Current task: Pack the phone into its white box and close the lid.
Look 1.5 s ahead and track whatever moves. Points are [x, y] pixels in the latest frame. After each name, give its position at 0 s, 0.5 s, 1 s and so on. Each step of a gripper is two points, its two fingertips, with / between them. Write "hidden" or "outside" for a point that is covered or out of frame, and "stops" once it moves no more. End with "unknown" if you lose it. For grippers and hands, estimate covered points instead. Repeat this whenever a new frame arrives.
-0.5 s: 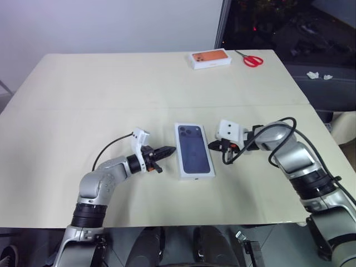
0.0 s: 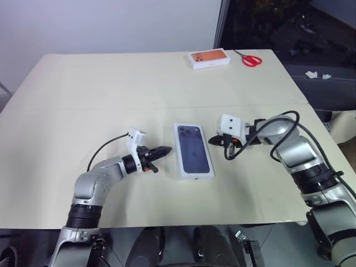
left gripper: [171, 148]/[171, 149] [175, 139]/[175, 140] [179, 143]/[179, 144] [183, 135]/[182, 137]
right gripper: [208, 141]/[209, 142] [192, 149]/[192, 150] [189, 148]/[190, 150] [191, 130]/[191, 131]

